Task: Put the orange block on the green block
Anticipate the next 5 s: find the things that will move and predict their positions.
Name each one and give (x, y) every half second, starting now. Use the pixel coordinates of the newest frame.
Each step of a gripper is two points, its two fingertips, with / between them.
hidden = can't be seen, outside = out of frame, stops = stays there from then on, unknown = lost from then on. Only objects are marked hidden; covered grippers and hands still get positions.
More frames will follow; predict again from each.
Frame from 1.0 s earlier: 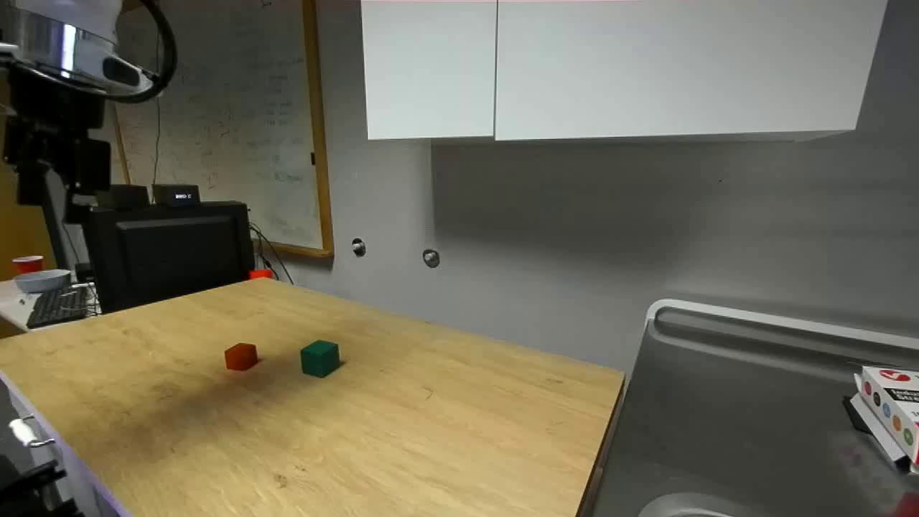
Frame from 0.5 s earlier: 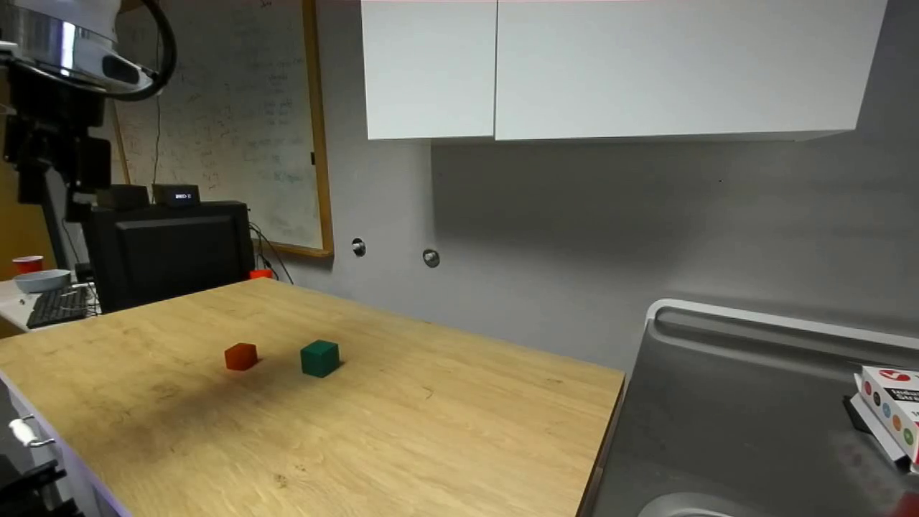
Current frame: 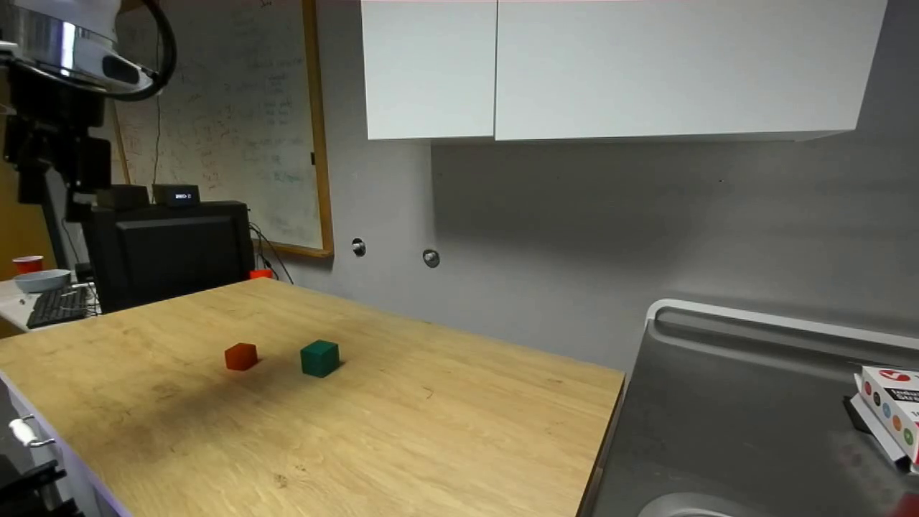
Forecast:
gripper: (75, 222)/(32, 205) (76, 224)/(33, 207) (135, 237)/(98, 221) (213, 266)/(188, 248) (249, 298)/(231, 280) (262, 322)/(254, 302) (260, 343)/(263, 321) (247, 356)/(260, 335) (237, 358)/(256, 338) (230, 371)/(246, 357) (233, 369)/(243, 361)

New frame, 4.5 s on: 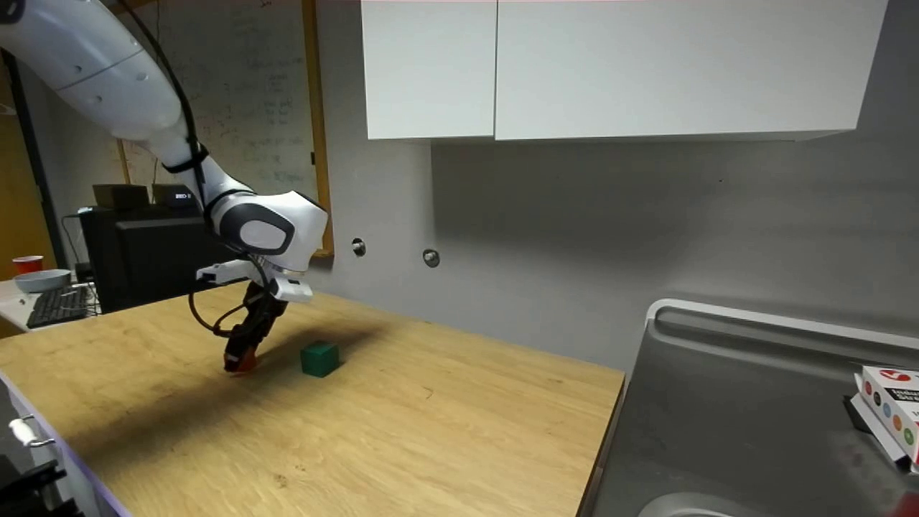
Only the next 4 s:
orange block: (241, 358) (245, 342) (248, 326) (281, 313) (298, 316) (308, 328) (312, 337) stops
gripper: (230, 371)/(246, 358) (233, 368)/(243, 360) (246, 336)/(254, 328) (282, 317)/(289, 307) (302, 331)/(309, 320) (311, 341)/(319, 330) (308, 349)/(315, 339) (306, 353)/(318, 336) (306, 354)/(321, 333)

